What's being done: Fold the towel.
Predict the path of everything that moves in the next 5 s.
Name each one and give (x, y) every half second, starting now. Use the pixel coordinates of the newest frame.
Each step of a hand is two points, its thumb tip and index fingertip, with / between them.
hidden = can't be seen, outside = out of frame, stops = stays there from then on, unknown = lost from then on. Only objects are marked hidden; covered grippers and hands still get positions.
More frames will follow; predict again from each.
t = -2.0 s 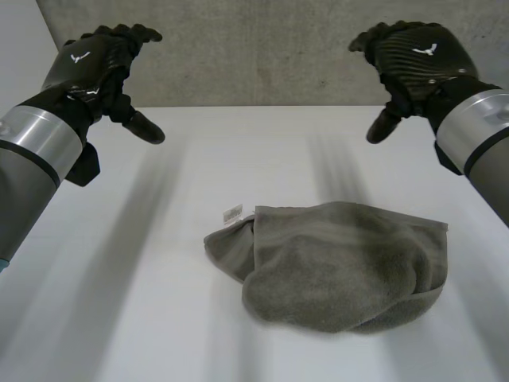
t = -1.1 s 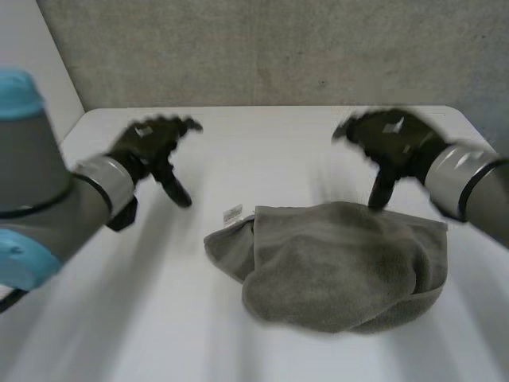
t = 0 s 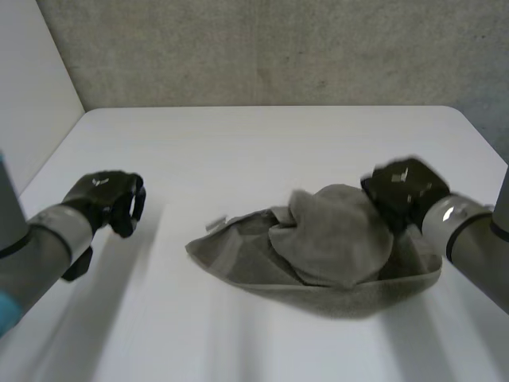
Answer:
gray towel: (328, 253) (338, 254) (340, 259) (314, 263) (288, 268) (255, 277) (231, 286) (245, 199) (265, 106) (262, 203) (265, 225)
left robot hand: (127, 233)/(137, 218) (187, 247)/(208, 195) (287, 271)/(317, 224) (257, 282)/(283, 245) (227, 294)/(249, 266) (220, 281)/(243, 243) (237, 261)/(261, 215) (237, 276)/(256, 251) outside (170, 269)/(184, 243) (164, 248)/(196, 194)
right robot hand: (394, 228)/(368, 193) (449, 237)/(425, 212) (430, 247)/(382, 180) (412, 259)/(367, 192) (394, 271)/(353, 204) (373, 277)/(325, 216) (352, 267)/(304, 229) (340, 255)/(316, 238) outside (391, 241)/(351, 200) (385, 278)/(342, 227)

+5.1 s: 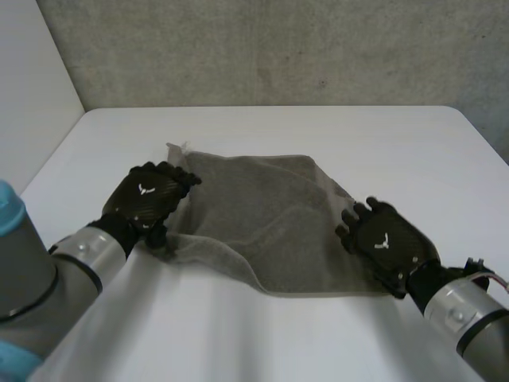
gray towel: (266, 226) (265, 226) (260, 224) (261, 221) (262, 215) (264, 227) (265, 217) (259, 204) (244, 143) (239, 67) (257, 166)
left robot hand: (162, 243)/(199, 181) (161, 264)/(194, 203) (144, 266)/(174, 216) (138, 241)/(148, 228) (125, 219)/(132, 207) (140, 255)/(153, 234) (136, 233)/(147, 218) (109, 173)/(119, 162) (107, 174)/(117, 162) outside (105, 200)/(116, 189)
right robot hand: (383, 287)/(340, 234) (379, 283)/(355, 255) (387, 241)/(369, 221) (399, 233)/(385, 212) (414, 220)/(398, 200) (404, 239)/(388, 217) (411, 226)/(394, 204) (428, 197)/(408, 174) (431, 197)/(408, 177) outside (433, 166)/(413, 143)

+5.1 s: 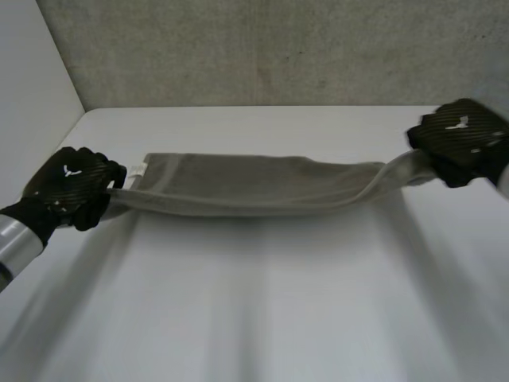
gray towel: (261, 185) (278, 205) (288, 216) (287, 215) (286, 215) (327, 221) (306, 228) (269, 231) (281, 234) (285, 235) (288, 230)
left robot hand: (105, 200)/(116, 189) (144, 189)/(156, 174) (168, 184)/(185, 155) (160, 191)/(185, 135) (149, 212)/(180, 142) (151, 225)/(184, 153) (150, 227)/(182, 153) (158, 235)/(192, 163) (179, 251)/(218, 178) (193, 287)/(229, 229) (211, 251)/(239, 208)
right robot hand: (433, 166)/(413, 143) (426, 183)/(406, 161) (421, 200)/(400, 169) (423, 221)/(398, 167) (427, 239)/(405, 195) (474, 199)/(461, 172) (334, 218)/(315, 187) (322, 270)/(283, 216) (367, 253)/(343, 217) (352, 264)/(326, 230) (347, 256)/(325, 222)

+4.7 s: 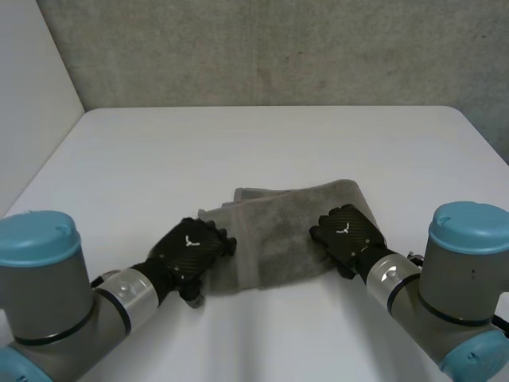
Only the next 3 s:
gray towel: (285, 235) (290, 226) (299, 228) (299, 230) (301, 232) (265, 233) (267, 238)
left robot hand: (197, 302)/(232, 252) (220, 217)/(244, 179) (219, 248)/(247, 207) (210, 288)/(241, 240) (194, 253)/(223, 185) (179, 220)/(195, 146) (215, 257)/(236, 192)
right robot hand: (344, 272)/(314, 236) (350, 245)/(332, 213) (371, 240)/(355, 197) (387, 271)/(361, 226) (362, 244)/(343, 215) (238, 256)/(214, 222) (295, 253)/(270, 198)

